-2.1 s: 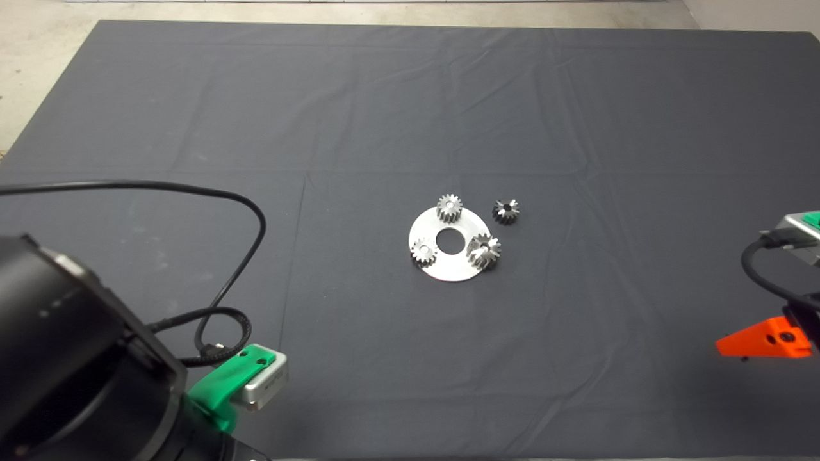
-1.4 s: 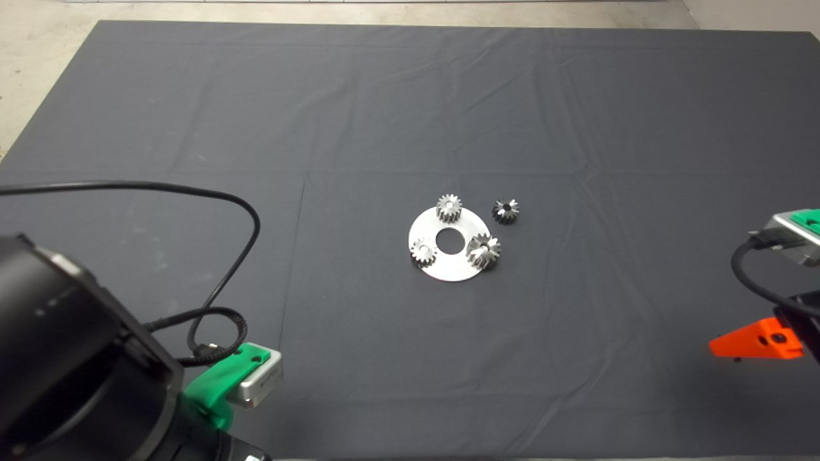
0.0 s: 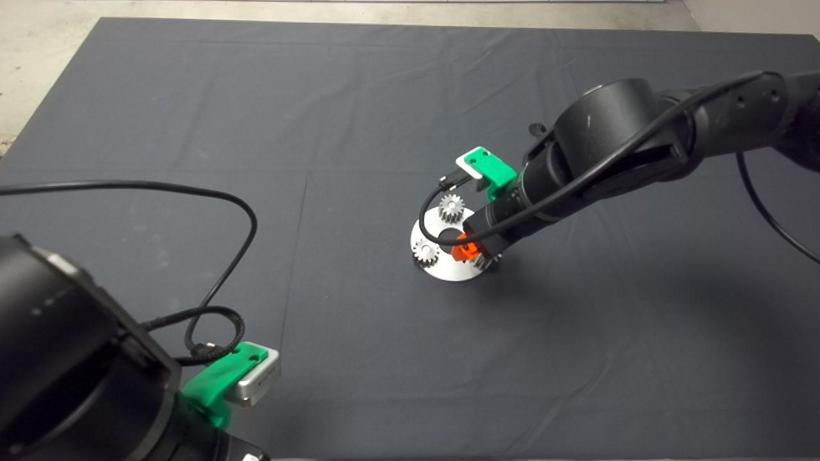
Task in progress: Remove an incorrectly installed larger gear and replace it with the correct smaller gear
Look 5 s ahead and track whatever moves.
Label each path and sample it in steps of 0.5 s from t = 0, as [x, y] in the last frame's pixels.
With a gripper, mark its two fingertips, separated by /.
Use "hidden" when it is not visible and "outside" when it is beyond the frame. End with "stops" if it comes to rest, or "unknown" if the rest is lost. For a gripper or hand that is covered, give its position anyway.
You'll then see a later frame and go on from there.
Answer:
robot's right gripper: [461, 254]/[510, 223] [462, 262]/[510, 232] [463, 261]/[511, 235] [465, 255]/[513, 231] [467, 256]/[513, 234] [471, 259]/[511, 241] [471, 259]/[506, 242] [467, 258]/[497, 243] stops

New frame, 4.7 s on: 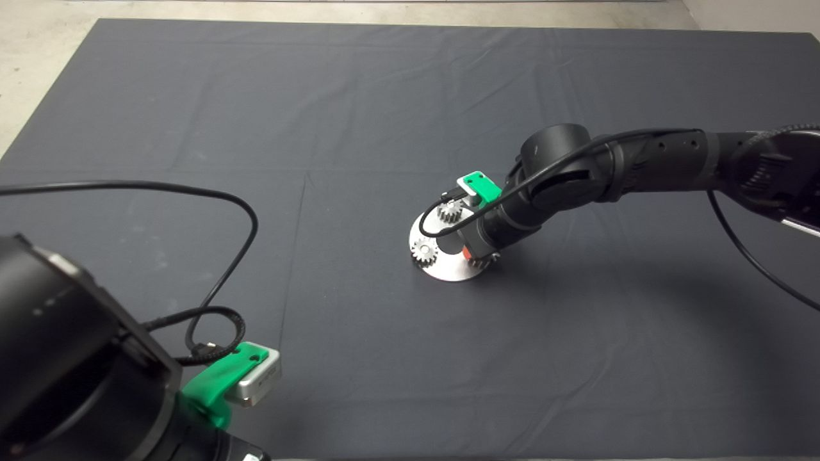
large steel gear: [483, 251] [483, 251] [485, 245] [487, 238] [503, 236] [550, 253] [561, 284] [557, 282] [552, 283] stops
robot's right gripper: [469, 256]/[492, 245] [469, 255]/[492, 245] [471, 247]/[494, 236] [472, 242]/[495, 231] [484, 232]/[508, 221] [551, 252]/[576, 242] [547, 291]/[571, 280] [545, 287]/[569, 277] [545, 287]/[570, 277] [543, 283]/[572, 272] [544, 253]/[580, 244]

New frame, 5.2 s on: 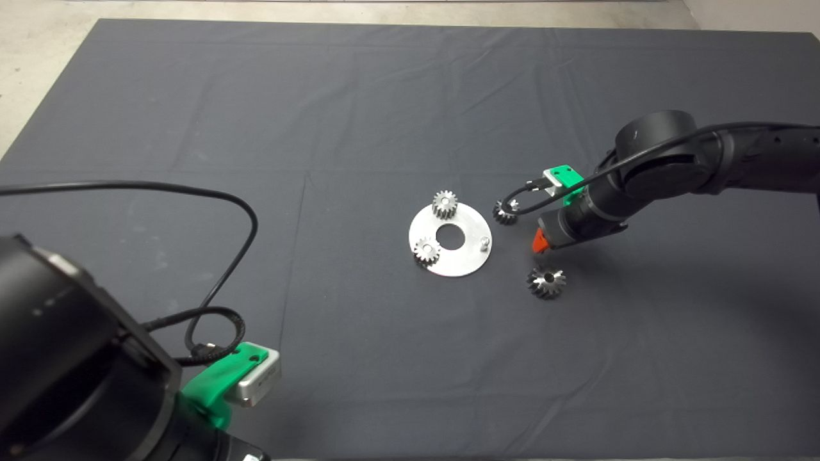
robot's right gripper: [540, 251]/[578, 242] [523, 242]/[566, 230] [509, 230]/[553, 218] [496, 222]/[538, 211] [492, 213]/[533, 204] [493, 212]/[529, 204] [489, 213]/[520, 206] [493, 214]/[520, 207] stops

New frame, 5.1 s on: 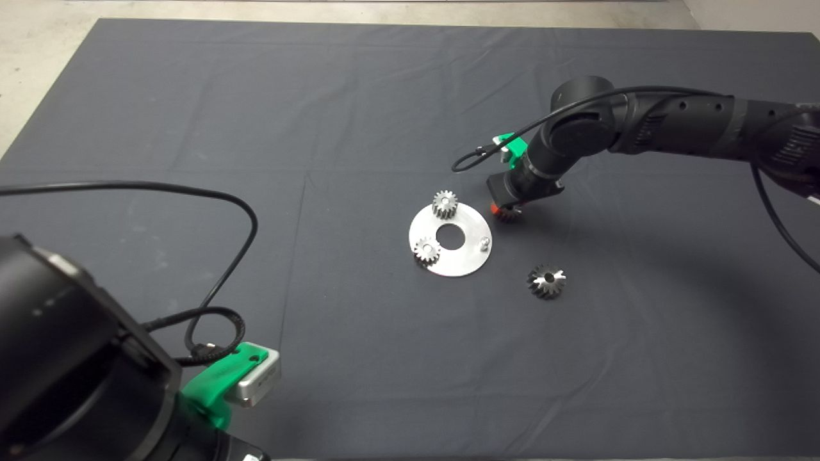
small steel gear: [506, 211] [507, 210] [514, 192] [520, 162] [499, 201] [483, 221] [484, 237] [484, 239] [484, 233] [484, 238] [484, 239]
robot's right gripper: [498, 211]/[518, 206] [499, 211]/[517, 206] [503, 194]/[522, 188] [510, 164]/[531, 156] [485, 208]/[505, 199] [476, 217]/[495, 207] [473, 246]/[492, 236] [473, 241]/[492, 231] [474, 230]/[493, 221] [474, 236]/[493, 227] [474, 240]/[492, 231]

